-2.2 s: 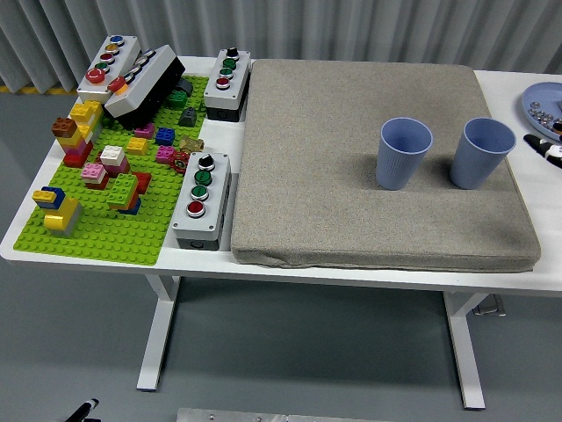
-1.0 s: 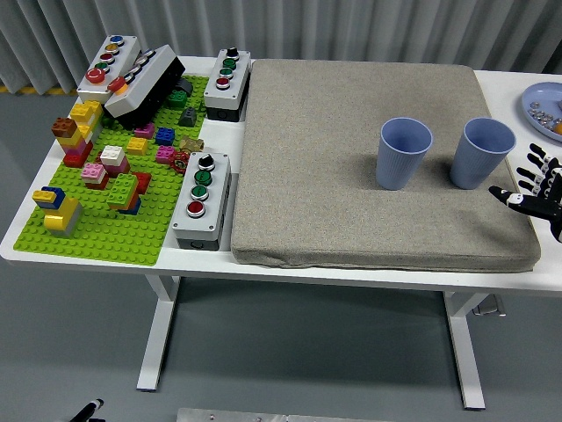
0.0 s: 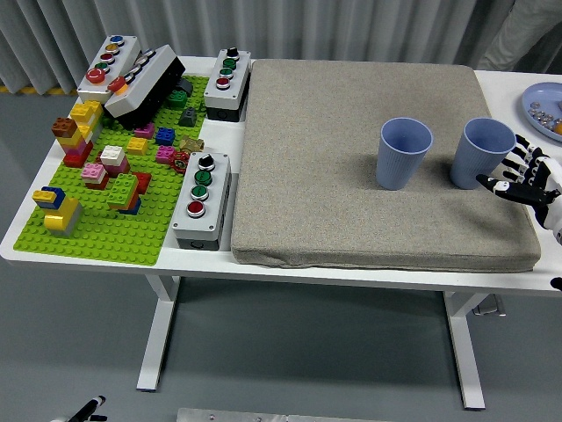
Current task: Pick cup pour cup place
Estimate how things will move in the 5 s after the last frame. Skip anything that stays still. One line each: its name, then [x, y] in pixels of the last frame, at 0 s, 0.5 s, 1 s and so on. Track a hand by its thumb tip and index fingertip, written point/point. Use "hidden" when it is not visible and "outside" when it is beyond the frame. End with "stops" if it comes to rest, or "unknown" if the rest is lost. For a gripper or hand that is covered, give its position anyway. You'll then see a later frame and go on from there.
blue plastic cup: [481, 152] [481, 152] [481, 152] [481, 152] [481, 152] [481, 152] [481, 152] [481, 152] [478, 155] [479, 151] [480, 135]
right robot hand: [479, 178]/[514, 136] [473, 174]/[509, 135] [469, 173]/[506, 136] [469, 172]/[504, 136] [472, 167]/[508, 130] [468, 162]/[506, 127] [465, 160]/[500, 128] [463, 159]/[496, 130] [461, 160]/[491, 132] [462, 155]/[492, 127] [460, 143]/[492, 110]

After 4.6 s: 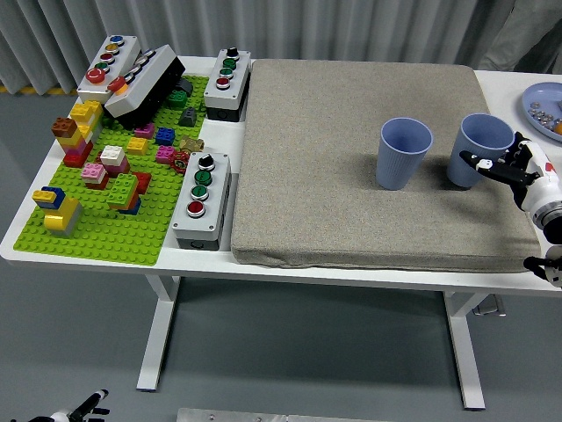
blue plastic cup: [479, 149] [481, 131] [479, 119] [475, 113] [469, 108] [461, 106] [456, 107] [457, 108] [454, 108] stops
right robot hand: [462, 154]/[493, 126] [460, 141]/[492, 106] [457, 133]/[489, 93] [454, 132]/[484, 87] [448, 131]/[476, 83] [440, 131]/[466, 80] [437, 134]/[459, 80] [439, 136]/[458, 81] [437, 138]/[452, 82] [435, 137]/[447, 80] [435, 137]/[444, 80]

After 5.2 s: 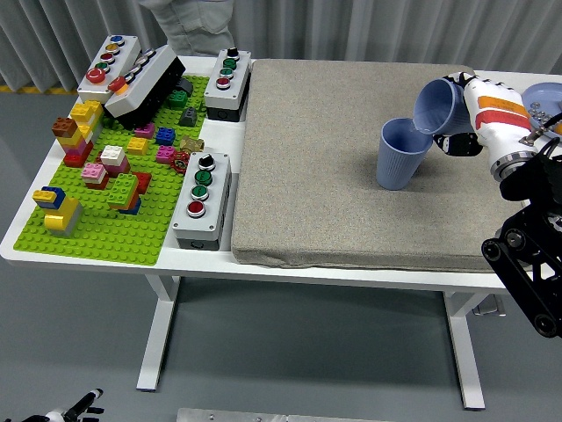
right robot hand: [436, 137]/[443, 80] [435, 138]/[439, 81] [434, 140]/[436, 83] [435, 140]/[435, 83] [441, 136]/[439, 78] [443, 132]/[440, 73] [445, 131]/[441, 71] [443, 132]/[437, 74] [443, 130]/[436, 73] [442, 131]/[435, 73] [438, 134]/[434, 77]

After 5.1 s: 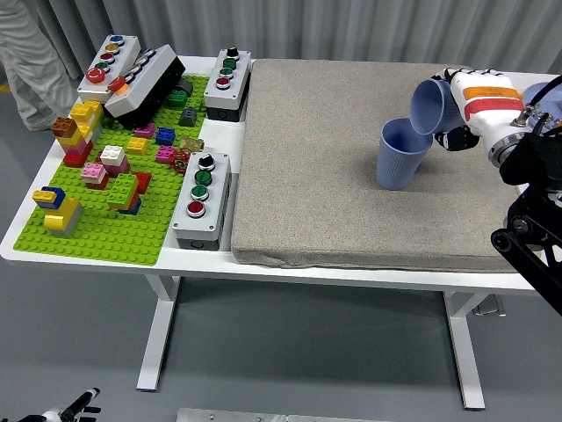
blue plastic cup: [448, 105] [468, 82] [487, 97] [496, 118] [487, 145] [473, 154] stops
right robot hand: [437, 135]/[434, 78] [450, 111]/[469, 55] [467, 110]/[500, 70] [478, 122]/[515, 96] [467, 149]/[501, 122] [453, 160]/[485, 132] [449, 164]/[480, 134] [451, 162]/[485, 131] [453, 159]/[488, 126] [454, 160]/[490, 124] [457, 167]/[493, 130]

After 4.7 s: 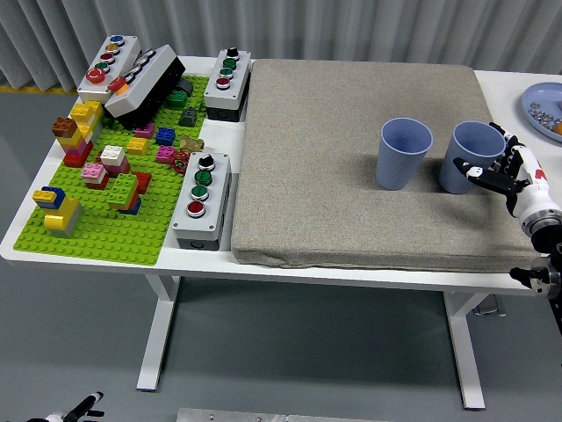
right robot hand: [456, 161]/[492, 124] [458, 171]/[494, 134] [464, 182]/[499, 144] [476, 184]/[512, 147] [551, 77]/[560, 62] outside outside outside outside outside outside

